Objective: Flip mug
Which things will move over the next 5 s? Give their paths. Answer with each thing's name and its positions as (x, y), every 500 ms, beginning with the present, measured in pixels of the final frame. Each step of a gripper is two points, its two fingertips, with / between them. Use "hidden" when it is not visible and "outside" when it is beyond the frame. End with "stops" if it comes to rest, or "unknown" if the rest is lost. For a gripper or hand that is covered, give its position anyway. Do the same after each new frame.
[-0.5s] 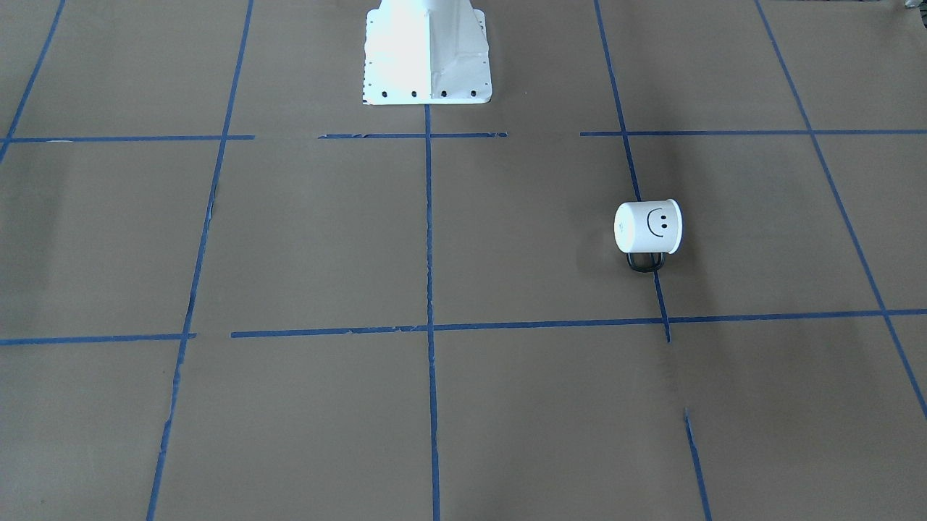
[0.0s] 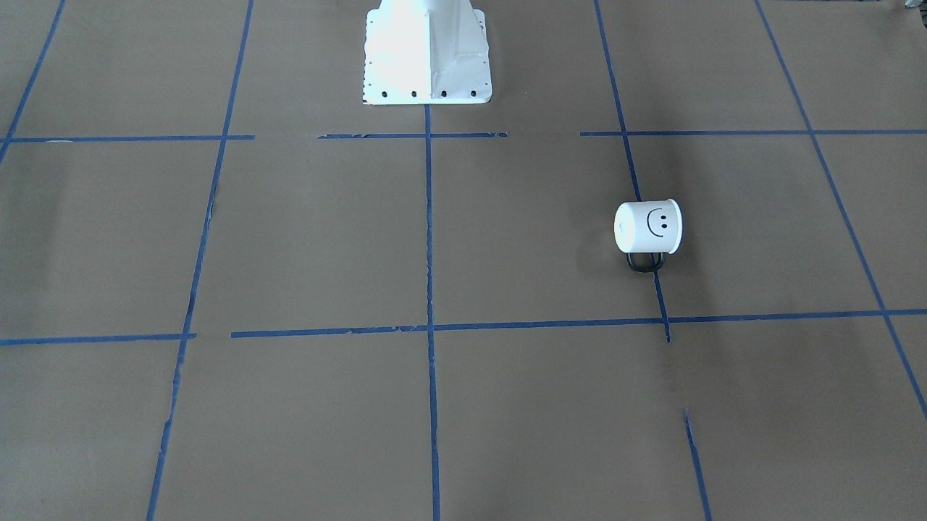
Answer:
white smiley mug: (647, 230) (647, 230) (647, 230) (647, 230) (647, 230) (640, 230) (631, 229) (614, 232) (586, 238) (550, 242) (507, 242)
robot's left gripper: outside outside outside/(878, 221) (752, 220)/(714, 211) (694, 228)/(670, 210) (669, 232)/(654, 207) (641, 223)/(635, 206) (615, 219)/(615, 218) (587, 232)/(586, 231) (532, 246)/(531, 245) (486, 262)/(483, 262)

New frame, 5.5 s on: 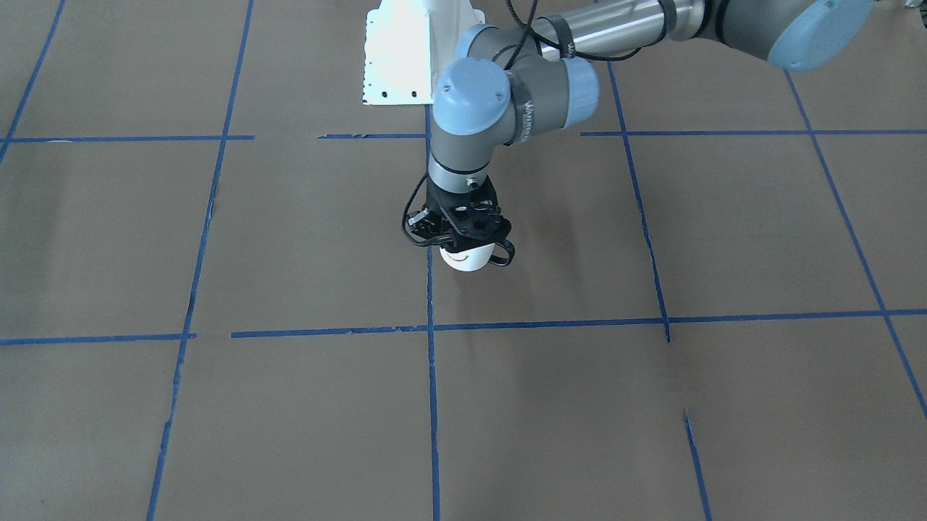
white smiley mug: (466, 242) (455, 237) (443, 233) (435, 230) stops
robot's left gripper: (437, 242)/(434, 243) (414, 234)/(410, 235) (439, 209)/(390, 217) (570, 206)/(512, 205) (785, 224)/(720, 217) outside/(914, 186) outside outside stops

